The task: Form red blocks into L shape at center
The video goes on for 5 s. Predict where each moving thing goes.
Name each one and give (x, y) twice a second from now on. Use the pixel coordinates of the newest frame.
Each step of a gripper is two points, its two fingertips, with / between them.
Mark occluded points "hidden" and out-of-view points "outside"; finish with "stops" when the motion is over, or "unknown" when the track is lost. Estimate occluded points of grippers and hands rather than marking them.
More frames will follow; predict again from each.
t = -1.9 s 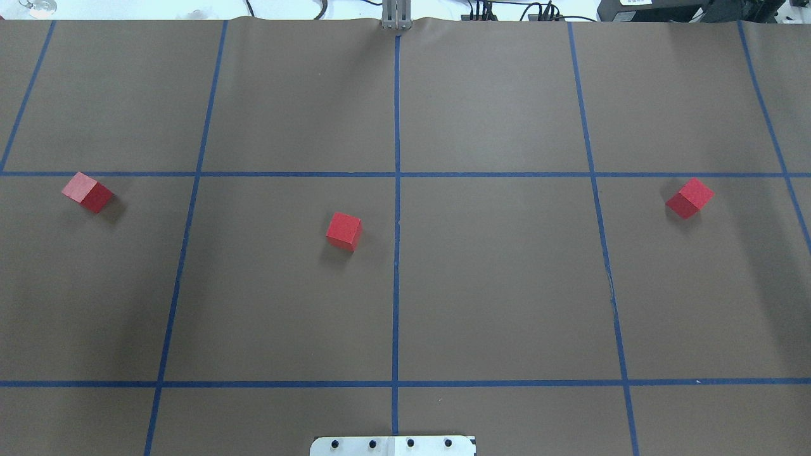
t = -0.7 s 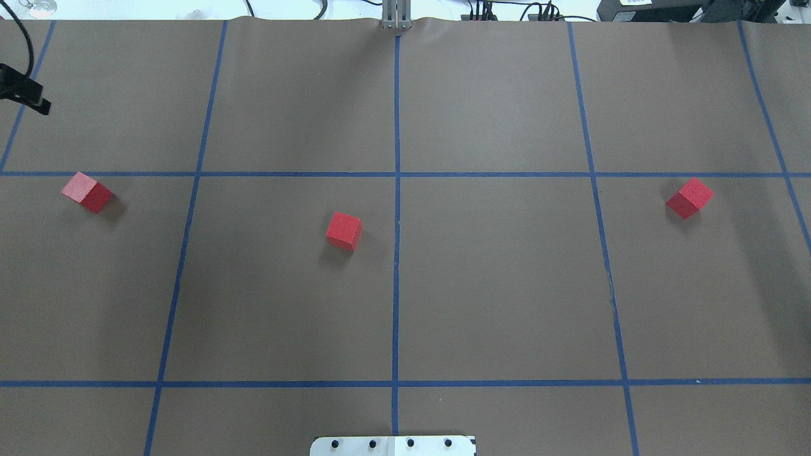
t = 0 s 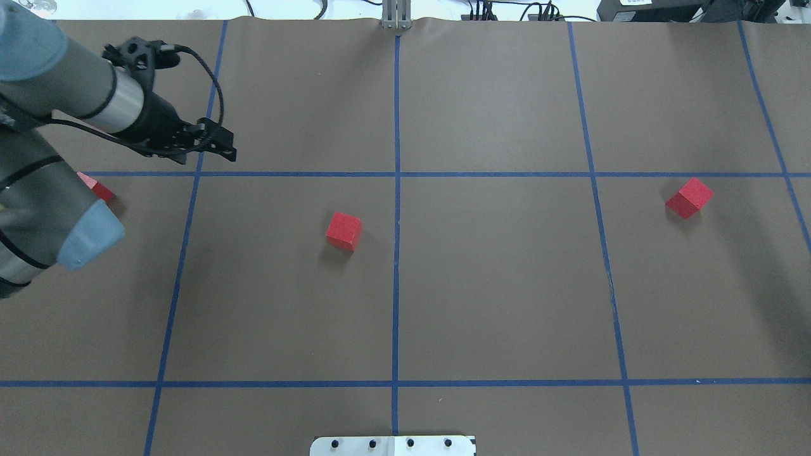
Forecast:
red block: (343, 231) (343, 231) (343, 231) (343, 231) (343, 231) (352, 218) (379, 186) (392, 174) (394, 175) (397, 186) (398, 191)
robot's left gripper: (199, 162)/(245, 159) (295, 187)/(342, 185) (316, 205)/(361, 209) (322, 223)/(366, 230) (324, 234)/(364, 241) (338, 230)/(363, 233) (363, 193)/(389, 194) (380, 181)/(406, 181) (381, 186)/(406, 186) (383, 197)/(408, 197) (384, 197)/(410, 198)

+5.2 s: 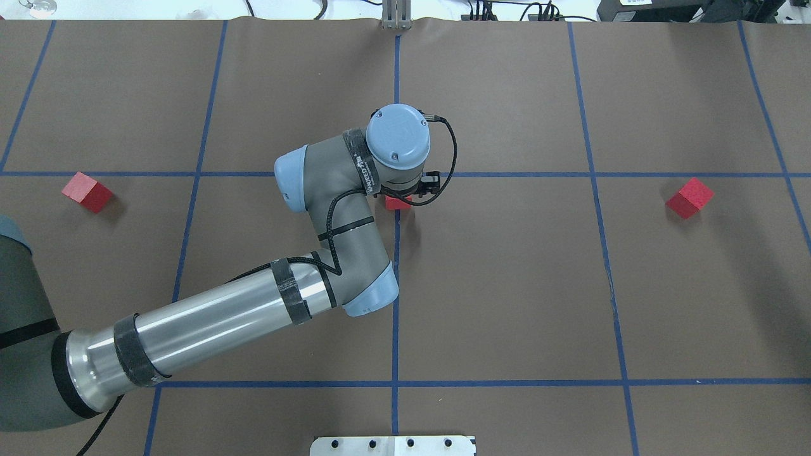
red block: (689, 198) (689, 198) (689, 198) (689, 198) (689, 198) (689, 198) (688, 198) (661, 188) (586, 179) (459, 219) (406, 231)
robot's left gripper: (378, 190)/(416, 191) (361, 150)/(409, 150) (237, 90)/(292, 92) (124, 88)/(180, 96) (115, 92)/(171, 101) (116, 94)/(171, 103) (117, 94)/(172, 104) (109, 92)/(165, 102) (46, 104)/(100, 119) (20, 119)/(73, 134) (19, 121)/(73, 136)
robot's right gripper: outside outside (744, 176)/(782, 153) (697, 187)/(726, 161) (683, 190)/(710, 165) (681, 200)/(708, 176) (681, 211)/(707, 189) (666, 196)/(684, 185) (572, 184)/(598, 175) (421, 232)/(452, 228) (386, 235)/(416, 233)

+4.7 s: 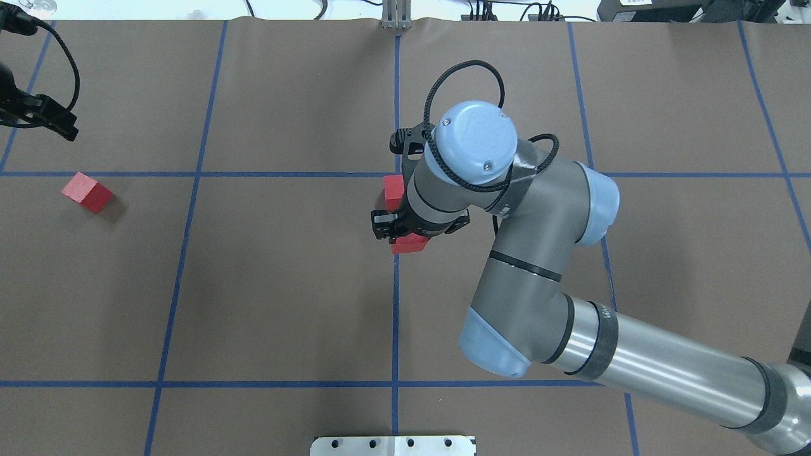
red block: (409, 234) (403, 228) (400, 223) (400, 219) (399, 217) stops
robot's left gripper: (18, 120)/(72, 135) (20, 119)/(74, 134) (24, 116)/(77, 131) (22, 116)/(76, 130) (20, 114)/(74, 129) (20, 114)/(73, 128) (19, 114)/(73, 129) (20, 114)/(74, 129) (18, 122)/(73, 131) (39, 152)/(85, 161) (65, 173)/(107, 188)
robot's right gripper: (396, 237)/(426, 234) (383, 230)/(411, 230) (388, 226)/(415, 226) (389, 222)/(416, 222) (387, 221)/(414, 221) (388, 219)/(414, 219) (390, 215)/(417, 215) (376, 204)/(422, 205) (380, 173)/(427, 177) (428, 140)/(477, 147) (469, 136)/(519, 141)

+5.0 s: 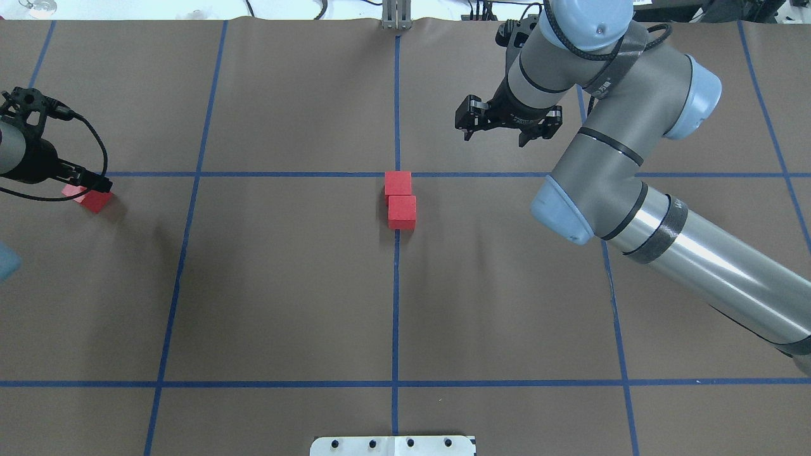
red block: (87, 193) (87, 193) (87, 193) (87, 193) (87, 183) (111, 140) (180, 148) (257, 173) (291, 176) (325, 174) (358, 173)
robot's left gripper: (66, 172)/(108, 187) (57, 183)/(96, 202) (61, 183)/(99, 202) (67, 182)/(103, 200) (81, 178)/(103, 187) (100, 137)/(126, 135) (168, 141)/(192, 126) (246, 184)/(265, 164) (317, 192)/(329, 170) (344, 184)/(353, 162) (351, 188)/(358, 166)
robot's right gripper: (469, 136)/(518, 141) (470, 135)/(519, 140) (469, 135)/(519, 140) (469, 135)/(519, 140) (467, 134)/(517, 139) (495, 138)/(546, 140) (538, 158)/(588, 154) (609, 178)/(656, 166) (645, 183)/(690, 166) stops

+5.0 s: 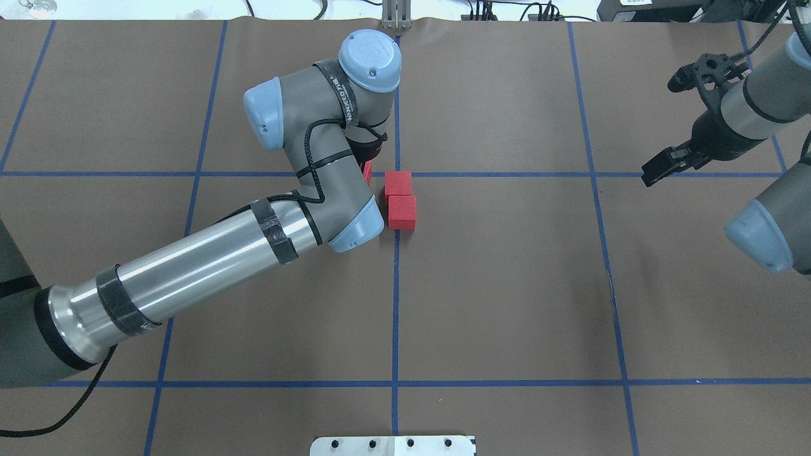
red block: (357, 172) (368, 179) (370, 185) stops
robot's left gripper: (350, 188)/(357, 166) (363, 189)/(369, 167) (365, 195)/(372, 173) (368, 198)/(375, 176) (368, 198)/(375, 176) (365, 203)/(377, 165) (352, 198)/(370, 161) (264, 192)/(300, 163) (127, 159)/(182, 147) outside/(35, 115) outside
robot's right gripper: (647, 181)/(692, 164) (650, 179)/(696, 163) (651, 178)/(697, 162) (652, 177)/(697, 161) (652, 176)/(698, 160) (653, 174)/(698, 159) (655, 169)/(701, 155) (658, 163)/(704, 149) (667, 155)/(715, 141) (727, 134)/(780, 125) (791, 138)/outside

